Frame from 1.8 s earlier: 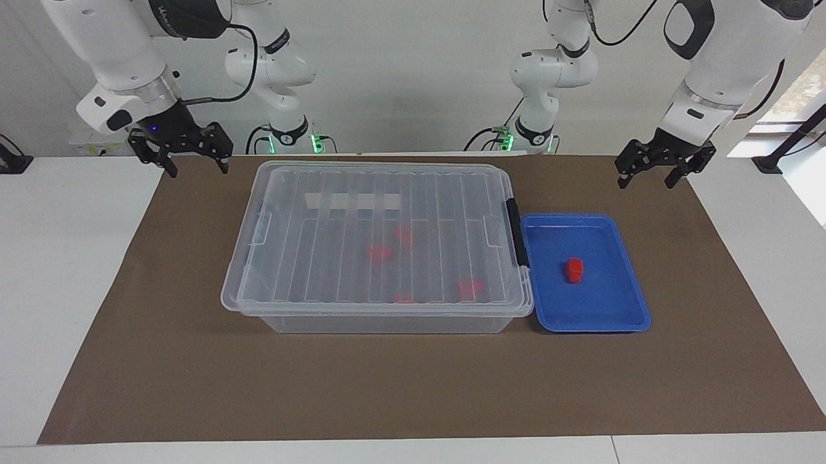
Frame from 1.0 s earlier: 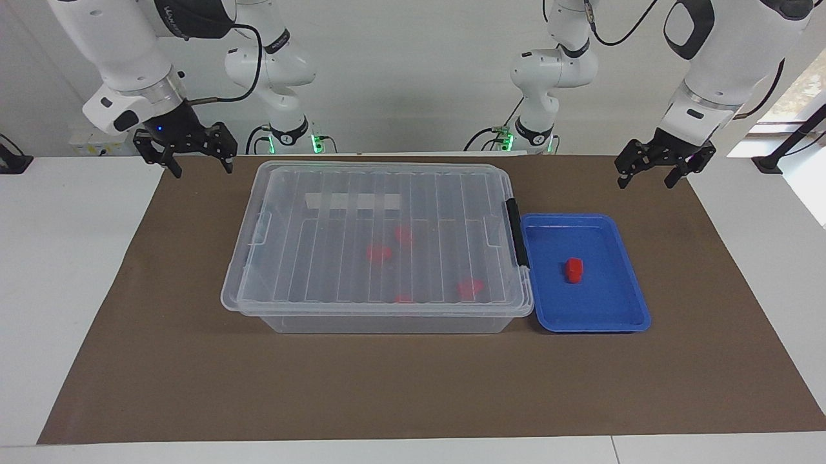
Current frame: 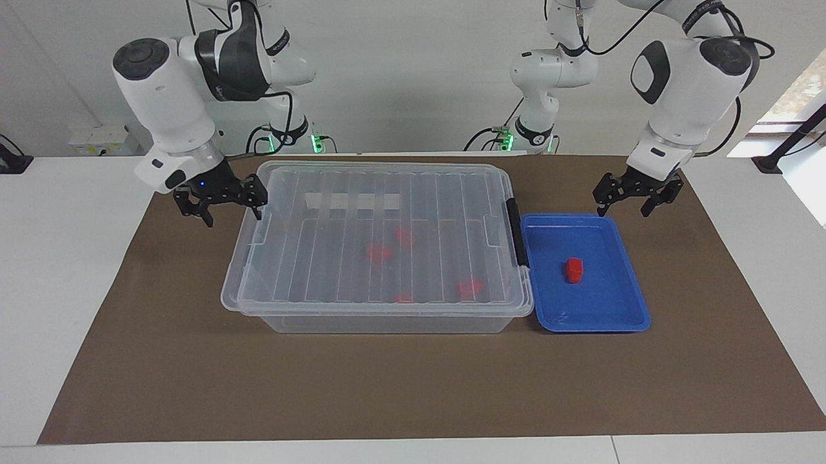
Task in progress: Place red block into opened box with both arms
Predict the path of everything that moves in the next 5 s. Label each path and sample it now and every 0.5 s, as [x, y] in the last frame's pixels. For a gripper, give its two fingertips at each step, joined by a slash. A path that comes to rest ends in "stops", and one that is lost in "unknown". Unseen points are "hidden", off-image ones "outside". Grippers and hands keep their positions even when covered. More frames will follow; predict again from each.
clear plastic lid: [379, 235] [379, 235] [374, 233] [364, 232] [345, 232] [319, 232] [301, 231] [286, 231] [279, 231] stops
red block: [574, 269] [574, 269] [574, 269] [574, 269] [575, 270] [582, 254] [573, 225] [510, 212] [470, 231] [461, 244] [460, 247]
robot's left gripper: [593, 225]/[633, 224] [569, 256]/[607, 257] [563, 265]/[599, 269] [561, 268]/[597, 272] [568, 269]/[583, 271] [577, 261]/[590, 262] [568, 219]/[583, 220] [496, 207]/[511, 208] [457, 232]/[470, 231] [453, 248]/[465, 247] [449, 246]/[472, 245]
robot's right gripper: [218, 234]/[262, 228] [223, 237]/[265, 232] [211, 233]/[252, 229] [200, 232]/[240, 228] [178, 234]/[219, 229] [160, 233]/[202, 228] [135, 232]/[178, 225] [120, 229]/[164, 223] [118, 229]/[162, 223] [118, 224]/[163, 217] [144, 200]/[191, 196]

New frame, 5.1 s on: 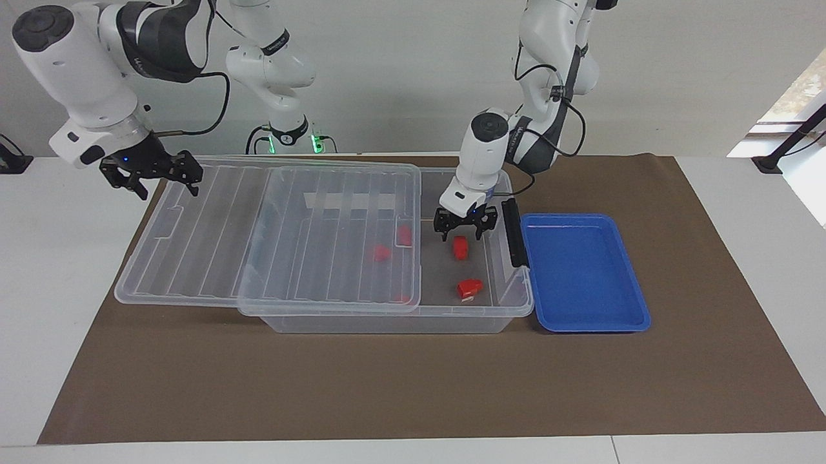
clear plastic lid: [277, 231] [277, 231] [277, 231] [277, 231] [285, 231] [318, 232] [348, 233] [364, 232] [366, 232] [373, 232] [379, 233]
robot's left gripper: [447, 242]/[475, 241] [460, 205]/[497, 202] [535, 208]/[573, 204] [593, 206]/[632, 201] [614, 197]/[656, 193] [619, 185]/[661, 183] stops
robot's right gripper: [146, 196]/[194, 193] [117, 189]/[164, 186] [80, 201]/[103, 199] [122, 225]/[123, 225] [148, 231]/[149, 231] [187, 237]/[188, 237] [211, 237]/[212, 237] [228, 236]/[228, 236] [228, 235]/[229, 235] [236, 235]/[236, 235] [228, 234]/[241, 233]

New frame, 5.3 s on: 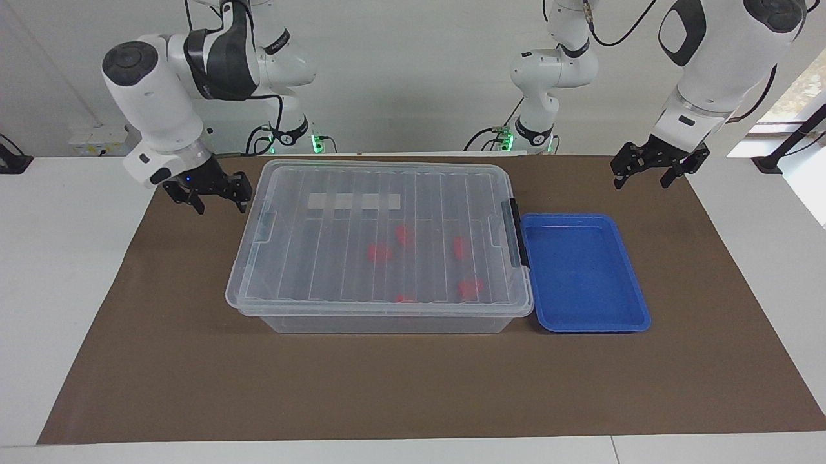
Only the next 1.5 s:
robot's right gripper: [206, 212]/[242, 211] [187, 172]/[233, 172] [176, 172]/[224, 172] [172, 171]/[220, 172]

